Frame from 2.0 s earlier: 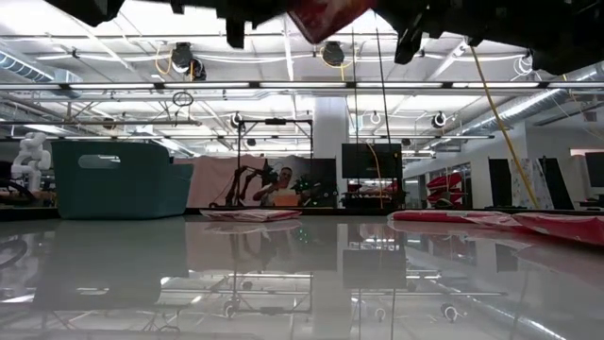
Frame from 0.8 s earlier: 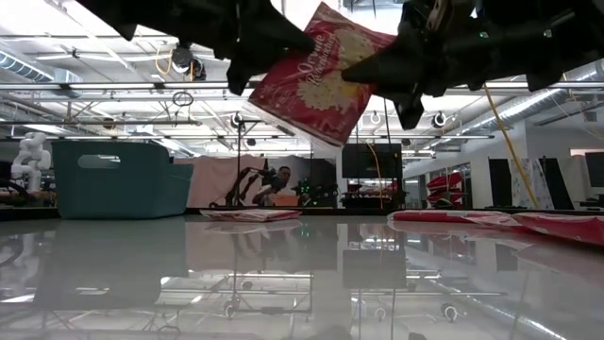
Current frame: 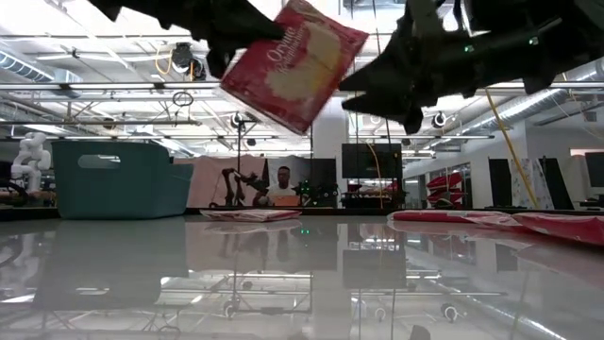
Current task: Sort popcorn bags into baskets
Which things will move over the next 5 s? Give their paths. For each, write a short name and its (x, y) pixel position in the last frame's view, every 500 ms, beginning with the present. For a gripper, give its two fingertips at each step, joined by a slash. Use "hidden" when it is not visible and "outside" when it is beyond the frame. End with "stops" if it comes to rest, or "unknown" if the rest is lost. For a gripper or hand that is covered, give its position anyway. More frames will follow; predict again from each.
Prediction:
red popcorn bag: (294, 64) (237, 43) (180, 83) (156, 117) hidden hidden hidden hidden hidden hidden hidden
robot's left gripper: (283, 36)/(283, 34) (226, 23)/(226, 22) (177, 64)/(177, 64) (155, 101)/(157, 101) (146, 139)/(152, 138) (150, 126)/(161, 124) (191, 91)/(195, 84) (217, 65)/(216, 55) (251, 87)/(252, 77) stops
robot's right gripper: (338, 92)/(342, 109) (343, 117)/(351, 132) (344, 116)/(352, 131) (346, 113)/(352, 129) (347, 112)/(353, 129) (355, 133)/(361, 147) (363, 142)/(371, 153) (370, 140)/(381, 153) (449, 174)/(461, 172) (450, 199)/(456, 197) (448, 212)/(459, 210)

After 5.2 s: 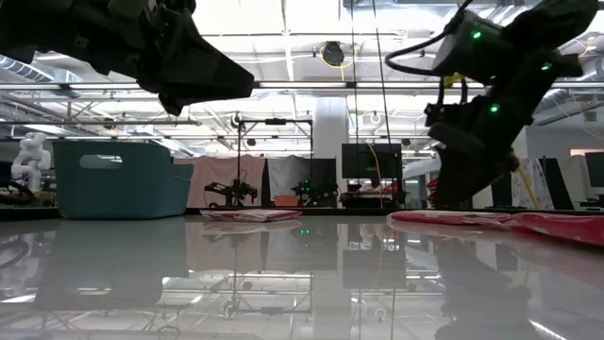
red popcorn bag: (447, 216) (447, 216) (447, 216) (448, 216) (448, 216) (439, 211) (420, 198) (418, 176) (402, 151) (328, 108) (250, 70)
robot's left gripper: (252, 90)/(253, 80) (252, 90)/(253, 80) (252, 90)/(253, 80) (252, 90)/(253, 81) (253, 90)/(254, 82) (308, 101)/(312, 102) (381, 148)/(392, 173) (386, 170)/(391, 179) (393, 158)/(395, 159) (335, 120)/(336, 118) (237, 56)/(238, 54)
robot's right gripper: (439, 201)/(453, 202) (469, 202)/(466, 191) (493, 210)/(479, 193) (487, 232)/(476, 216) (471, 229)/(471, 229) (434, 198)/(434, 198) (424, 174)/(424, 174) (412, 124)/(412, 124) (405, 91)/(404, 95) (414, 84)/(419, 98) (426, 116)/(427, 128)

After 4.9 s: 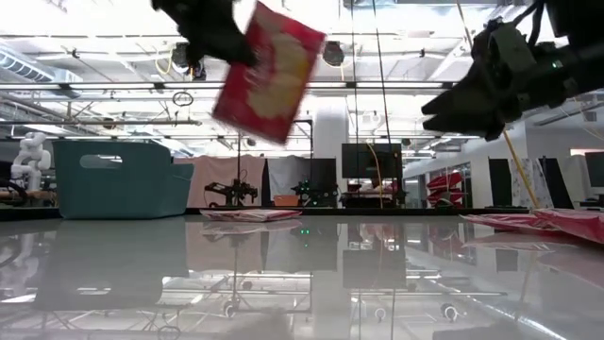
red popcorn bag: (269, 74) (176, 57) (144, 94) (141, 122) (141, 137) hidden hidden hidden hidden hidden hidden
red popcorn bag: (530, 223) (530, 223) (530, 223) (530, 223) (530, 223) (530, 223) (530, 223) (530, 223) (490, 221) (461, 220) (453, 221)
robot's left gripper: (257, 69)/(258, 67) (168, 52)/(169, 50) (130, 90)/(133, 89) (138, 119)/(141, 118) (129, 136)/(137, 134) (158, 117)/(172, 112) (218, 53)/(222, 45) (273, 56)/(277, 46) (286, 57)/(290, 47) (286, 57)/(290, 47) (282, 54)/(284, 41)
robot's right gripper: (423, 109)/(425, 123) (432, 113)/(426, 124) (434, 121)/(426, 131) (441, 121)/(431, 132) (441, 121)/(431, 132) (433, 120)/(429, 133) (431, 145)/(433, 153) (572, 187)/(573, 188) (492, 215)/(511, 215) (460, 193)/(476, 196) (479, 216)/(496, 221)

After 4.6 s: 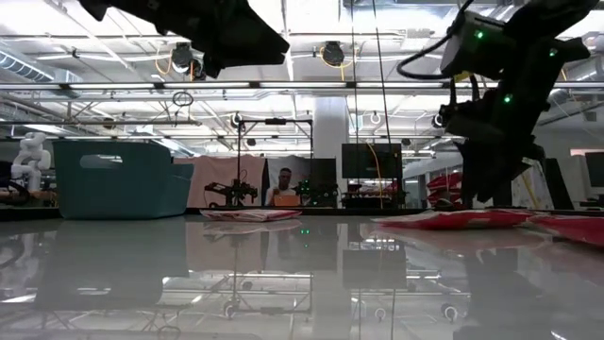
red popcorn bag: (457, 220) (452, 221) (446, 223) (445, 223) (424, 217) (415, 220) (416, 223) (420, 221) (419, 216) (422, 214) (431, 214)
robot's left gripper: (285, 58)/(289, 48) (281, 51)/(282, 39) (284, 63)/(283, 50) (388, 178)/(393, 174) (338, 216)/(344, 222) (320, 137)/(327, 137) (352, 197)/(361, 198) (352, 225)/(361, 228) (349, 227)/(358, 228) (347, 229)/(358, 225) (349, 223)/(364, 213)
robot's right gripper: (467, 196)/(483, 197) (481, 216)/(498, 226) (446, 179)/(458, 197) (457, 202)/(471, 217) (485, 208)/(496, 225) (452, 188)/(466, 207) (430, 199)/(450, 216) (412, 204)/(429, 225) (413, 208)/(418, 215) (427, 223)/(428, 223) (441, 221)/(441, 222)

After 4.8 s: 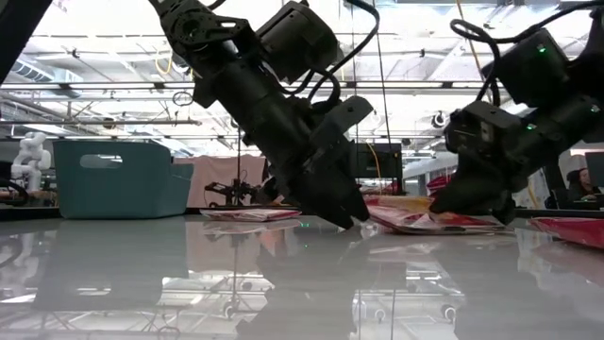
red popcorn bag: (430, 214) (432, 213) (433, 212) (427, 203) (379, 155) (285, 91) (209, 79) (167, 99) (148, 129) (136, 149) (153, 165)
robot's left gripper: (349, 227)/(364, 220) (366, 207)/(378, 196) (365, 218)/(386, 199) (390, 198)/(393, 196) (355, 138)/(357, 136) (277, 76)/(278, 75) (203, 67)/(204, 66) (161, 82)/(162, 82) (143, 118)/(145, 118) (133, 144)/(135, 143) (122, 139)/(136, 141)
robot's right gripper: (440, 224)/(441, 225) (442, 222)/(442, 223) (443, 223)/(443, 223) (439, 218)/(440, 219) (414, 162)/(415, 169) (418, 157)/(420, 168) (426, 161)/(426, 172) (431, 163)/(430, 174) stops

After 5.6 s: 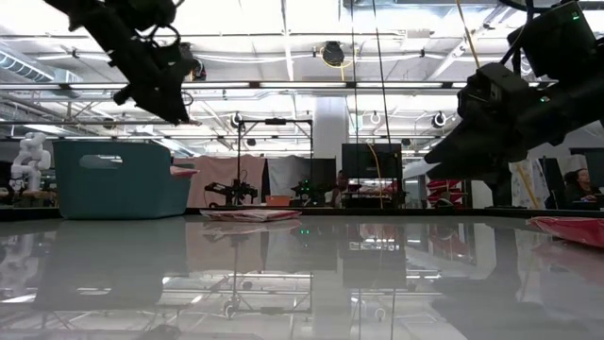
red popcorn bag: (595, 231) (595, 231) (595, 231) (595, 231) (595, 231) (595, 231) (592, 234) (567, 234) (516, 228) (501, 227) (496, 228)
robot's left gripper: (180, 123)/(188, 121) (164, 166)/(165, 166) (160, 149)/(161, 149) (160, 173)/(160, 173) (156, 152)/(156, 152) (208, 84)/(208, 84) (247, 62)/(247, 62) (274, 77)/(274, 77) (301, 107)/(303, 103) (331, 164)/(342, 151) (349, 189)/(344, 212)
robot's right gripper: (427, 161)/(429, 174) (431, 159)/(433, 173) (433, 159)/(435, 174) (432, 164)/(435, 178) (432, 164)/(435, 178) (474, 136)/(480, 155) outside (491, 215)/(505, 228) (480, 170)/(492, 185) (523, 214)/(538, 223) (499, 217)/(514, 232)

